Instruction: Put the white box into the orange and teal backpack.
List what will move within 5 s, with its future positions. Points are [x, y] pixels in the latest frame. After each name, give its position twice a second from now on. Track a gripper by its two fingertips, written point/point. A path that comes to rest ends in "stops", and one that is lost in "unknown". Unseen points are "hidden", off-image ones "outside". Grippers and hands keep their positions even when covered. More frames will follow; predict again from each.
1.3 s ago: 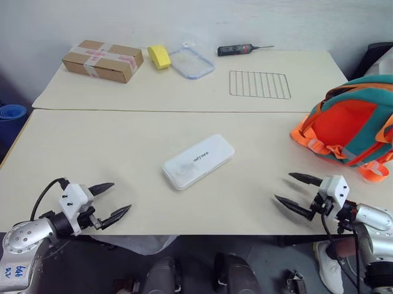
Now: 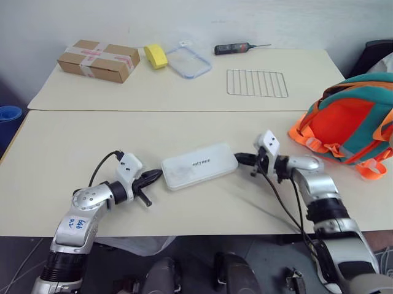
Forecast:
white plastic box: [200, 166] [204, 176] [206, 181] [205, 177] [210, 173] [213, 172] [204, 164] [181, 148] [162, 127] [196, 111] hidden
orange and teal backpack: [355, 123] [355, 123] [355, 123] [355, 123] [355, 123] [352, 119] [341, 111] [316, 118] [288, 140] [279, 148] [280, 147]
tan plush keychain: hidden hidden hidden hidden hidden [391, 129] [375, 110] [340, 106] [335, 129] [343, 140] [343, 144]
left gripper: [162, 171]/[163, 173] [163, 175]/[161, 177] [174, 175]/[170, 178] [196, 165]/[190, 170] [198, 166]/[193, 171] [195, 172]/[190, 175] [186, 165]/[181, 169] [168, 150]/[164, 155] [148, 131]/[144, 137] [177, 115]/[173, 121] [223, 116]/[215, 130]
right gripper: [235, 155]/[234, 157] [247, 174]/[247, 177] [251, 181]/[251, 184] [243, 178]/[243, 181] [292, 188]/[279, 197] [355, 161]/[327, 171] [338, 133]/[315, 135] [276, 136]/[266, 138] [263, 171]/[258, 173] [272, 189]/[268, 191] [273, 186]/[269, 187]

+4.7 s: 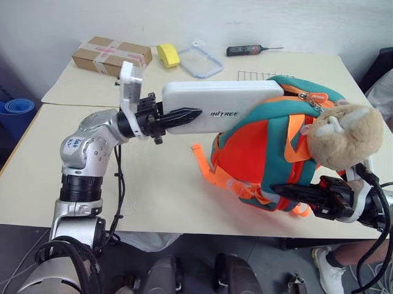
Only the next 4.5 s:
tan plush keychain: [345, 136] [342, 149] [339, 157] [335, 162] [335, 164] [325, 152] [244, 102] [228, 119] [212, 135] [200, 150]
left gripper: [202, 111]/[197, 116] [236, 119]/[227, 139] [250, 120]/[240, 150] [301, 122]/[283, 159] [344, 129]/[323, 165] [317, 126]/[314, 139] [227, 83]/[226, 93] [210, 109]/[211, 119] [193, 135]/[195, 145] [166, 159]/[171, 173]
right gripper: [274, 186]/[270, 187] [272, 186]/[268, 187] [269, 184]/[265, 185] [266, 183]/[263, 184] [265, 179]/[262, 181] [263, 176]/[260, 178] [262, 175]/[259, 176] [268, 173]/[263, 175] [273, 171]/[267, 174] [294, 174]/[278, 187]

